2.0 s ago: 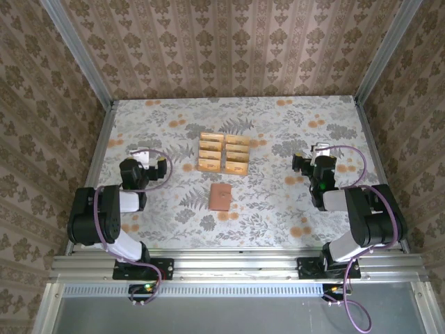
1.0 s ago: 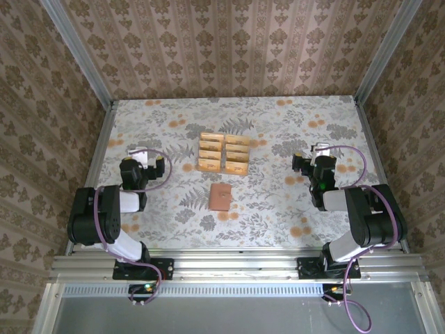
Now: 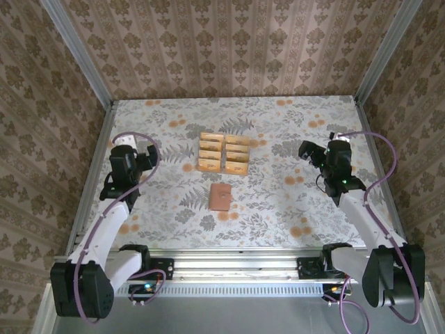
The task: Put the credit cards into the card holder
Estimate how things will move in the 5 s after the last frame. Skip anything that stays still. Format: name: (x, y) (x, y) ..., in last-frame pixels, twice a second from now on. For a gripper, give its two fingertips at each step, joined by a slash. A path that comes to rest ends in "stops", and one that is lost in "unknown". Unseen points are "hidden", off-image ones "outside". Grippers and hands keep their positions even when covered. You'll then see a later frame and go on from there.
pink leather card holder: (220, 197) (220, 197) (220, 197) (221, 197) (223, 198) (228, 200) (233, 202) (241, 201) stops
robot's left gripper: (125, 152)/(151, 146) (153, 173)/(177, 168) (184, 186)/(207, 185) (202, 191)/(224, 191) (216, 195)/(237, 196) (220, 192)/(241, 191) (220, 202)/(241, 202) (230, 199)/(252, 200) (204, 184)/(225, 180) (215, 193)/(236, 191) (226, 192)/(245, 189)
robot's right gripper: (306, 144)/(329, 154) (272, 159)/(294, 162) (242, 189)/(261, 187) (248, 186)/(269, 185) (264, 178)/(285, 180) (266, 182)/(285, 185) (263, 186)/(282, 188) (263, 186)/(281, 188) (254, 193)/(271, 193) (248, 195)/(260, 196) (250, 198)/(259, 200)

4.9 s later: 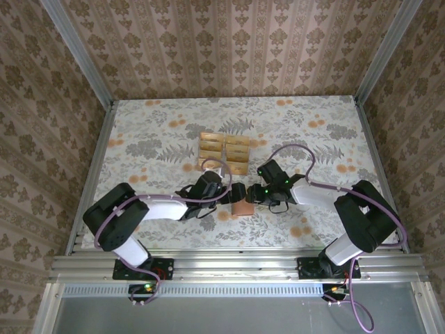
pink leather card holder: (243, 202) (243, 202) (238, 204) (237, 191) (233, 182) (228, 174) (227, 173) (226, 174) stops
robot's left gripper: (225, 193)/(244, 190) (230, 192)/(248, 189) (230, 191)/(249, 188) (210, 175)/(228, 169) (203, 167)/(218, 162) (214, 162)/(225, 158) (223, 161)/(229, 158) (224, 158)/(225, 158) (221, 160)/(222, 160) stops
robot's right gripper: (248, 198)/(259, 199) (250, 198)/(257, 200) (246, 202)/(247, 202) (247, 189)/(247, 189) (241, 167)/(241, 167) (237, 170)/(238, 170) (237, 170)/(237, 170) (238, 168)/(246, 171) (234, 172)/(245, 172) (223, 174)/(236, 173) (227, 173)/(227, 173)

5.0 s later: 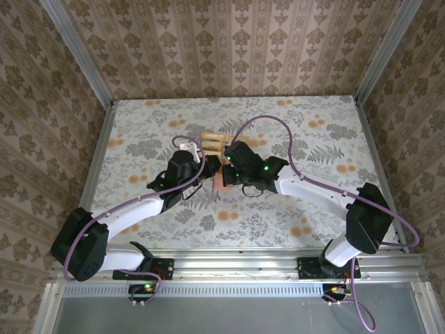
pink leather card holder: (223, 175) (223, 174) (223, 174) (224, 177) (224, 182) (225, 187) (223, 193) (216, 199) (226, 193) (230, 196) (231, 196)
robot's left gripper: (219, 159)/(220, 158) (218, 158)/(219, 158) (218, 158)/(219, 158) (219, 159)/(220, 159) (220, 159)/(221, 159) (217, 165)/(227, 162) (221, 173)/(231, 170) (208, 179)/(219, 174) (195, 182)/(210, 180) (208, 184)/(224, 185) (213, 186)/(227, 186)
robot's right gripper: (227, 173)/(227, 173) (246, 170)/(255, 170) (238, 166)/(249, 168) (235, 173)/(242, 175) (239, 175)/(240, 175) (240, 171)/(241, 172) (236, 196)/(237, 196) (233, 193)/(233, 193) (248, 190)/(248, 190) (257, 198)/(257, 198) (260, 201)/(261, 201)

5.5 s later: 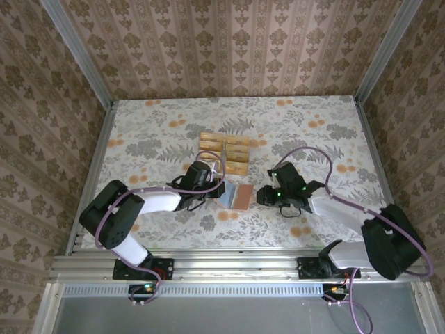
robot's left gripper: (223, 186)/(224, 186) (221, 187)/(222, 187) (220, 186)/(221, 186) (212, 182)/(223, 181) (213, 181)/(221, 180) (215, 179)/(221, 178) (218, 179)/(218, 179) (222, 180)/(222, 180) (211, 185)/(211, 185) (210, 187)/(210, 187) (209, 190)/(209, 190)
robot's right gripper: (258, 198)/(264, 199) (245, 191)/(248, 191) (242, 202)/(242, 202) (240, 200)/(241, 200) (240, 199)/(240, 199) (240, 199)/(240, 199) (238, 198)/(239, 198) (235, 196)/(237, 196) (253, 192)/(258, 193) (232, 195)/(236, 195) (229, 200)/(233, 200)

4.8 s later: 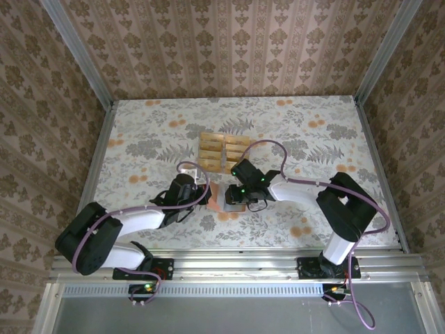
clear rack of gold cards: (224, 153) (224, 153) (224, 153) (224, 153) (224, 153) (224, 153) (224, 153) (225, 153) (228, 154) (232, 154) (241, 156)
robot's left gripper: (210, 188)/(210, 188) (209, 190)/(209, 190) (209, 190)/(209, 190) (204, 191)/(211, 190) (196, 193)/(208, 193) (197, 195)/(209, 195) (197, 195)/(208, 197) (191, 187)/(209, 188) (177, 149)/(196, 142) (194, 145)/(211, 138) (223, 137)/(240, 131)
robot's right gripper: (228, 199)/(234, 199) (230, 202)/(233, 202) (224, 197)/(225, 197) (218, 201)/(219, 201) (218, 201)/(218, 201) (216, 198)/(221, 198) (231, 204)/(234, 204) (226, 194)/(234, 194) (237, 169)/(249, 171) (258, 168)/(272, 172) (269, 170)/(283, 175)

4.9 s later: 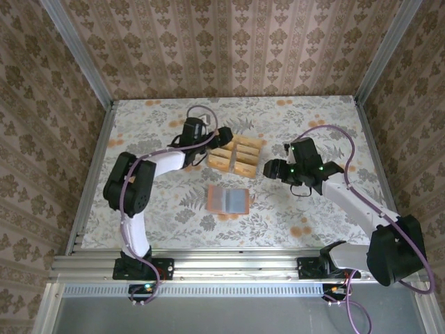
clear rack of gold cards: (235, 154) (266, 160) (278, 163) stops
robot's left gripper: (213, 140)/(230, 133) (258, 138)/(275, 134) (254, 138)/(272, 135) (227, 132)/(246, 130) (205, 152)/(224, 150) (194, 163)/(214, 160) (194, 166)/(213, 163) stops
robot's right gripper: (266, 170)/(280, 174) (276, 168)/(290, 173) (276, 171)/(289, 176) (279, 175)/(290, 176) (276, 179)/(286, 179) (268, 185)/(276, 184) (271, 177)/(280, 174) (276, 181)/(285, 178) (269, 188)/(277, 185) (272, 177)/(280, 174) (278, 173)/(284, 171)

